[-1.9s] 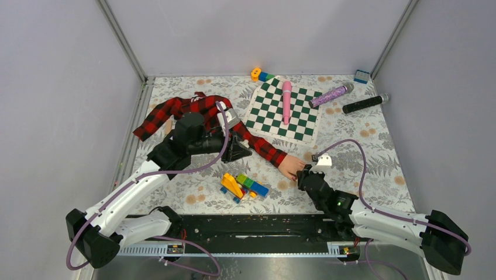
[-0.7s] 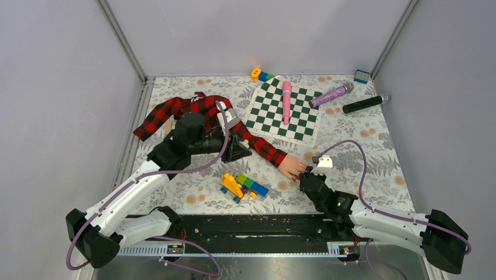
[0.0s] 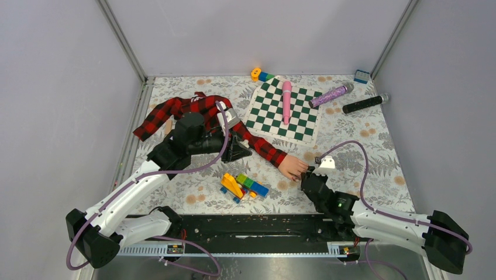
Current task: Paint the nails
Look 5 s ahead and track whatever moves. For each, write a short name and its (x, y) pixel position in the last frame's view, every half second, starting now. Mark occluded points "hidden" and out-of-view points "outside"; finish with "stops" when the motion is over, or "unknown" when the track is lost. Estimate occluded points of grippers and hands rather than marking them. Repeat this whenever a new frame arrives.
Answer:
black-capped nail polish brush: (310, 169) (312, 169) (306, 170) (305, 170) (305, 170) (306, 171) (307, 171) (308, 172) (308, 172) (297, 175) (295, 175)

